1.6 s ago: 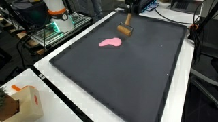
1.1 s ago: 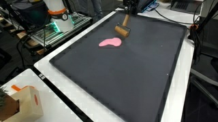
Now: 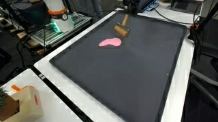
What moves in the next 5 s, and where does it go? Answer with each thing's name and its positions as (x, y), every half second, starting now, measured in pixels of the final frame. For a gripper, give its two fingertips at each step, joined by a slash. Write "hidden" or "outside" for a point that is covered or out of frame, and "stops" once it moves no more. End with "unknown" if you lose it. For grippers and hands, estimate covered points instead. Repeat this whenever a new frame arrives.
wooden dough roller: (123, 27) (123, 28) (124, 28) (125, 28) (127, 28) (129, 25) (130, 15) (129, 17) (127, 19) (117, 31) (109, 38)
gripper: (132, 15)/(127, 14) (132, 15)/(127, 14) (133, 15)/(128, 14) (134, 17)/(127, 16) (135, 16)/(127, 16) (137, 6)/(127, 6) outside outside outside (122, 15)/(113, 17) (113, 24)/(106, 27)

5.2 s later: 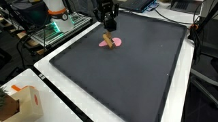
wooden dough roller: (109, 39) (111, 41) (114, 40) (116, 40) (117, 40) (118, 39) (119, 39) (121, 38) (124, 34) (128, 26) (125, 15)
gripper: (113, 26)/(106, 28) (115, 27)/(108, 30) (117, 26)/(110, 30) (119, 26)/(113, 29) (120, 26)/(114, 29) (121, 25)/(115, 29) (122, 25)/(116, 28) (124, 24)/(117, 28) (127, 21)/(121, 24) (133, 8)/(126, 13) outside

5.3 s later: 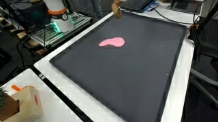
wooden dough roller: (116, 8) (115, 7) (118, 11) (122, 19) (123, 31) (120, 37) (117, 41) (116, 41) (118, 41) (123, 36) (126, 29)
gripper: outside outside outside (125, 2)/(115, 1) (121, 22)/(114, 17) (117, 33)/(112, 26) (113, 38)/(109, 30) (112, 40)/(109, 32) (114, 39)/(111, 31) (120, 33)/(116, 25) (127, 19)/(121, 13)

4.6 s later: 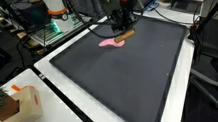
wooden dough roller: (124, 35) (127, 28) (129, 21) (129, 18) (129, 18) (131, 18) (131, 21) (129, 24) (128, 26) stops
gripper: (122, 31)/(118, 23) (129, 16)/(122, 10) (137, 2)/outside outside outside (142, 1)/outside (142, 6)/(135, 4) (140, 11)/(134, 9) (138, 14)/(133, 11) stops

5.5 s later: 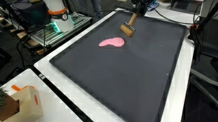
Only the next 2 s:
wooden dough roller: (129, 27) (132, 26) (134, 24) (130, 22) (128, 21)
gripper: (140, 15)/(135, 12) (144, 12)/(138, 11) (145, 9)/(138, 8) (140, 6)/(132, 6) (136, 2)/(127, 2)

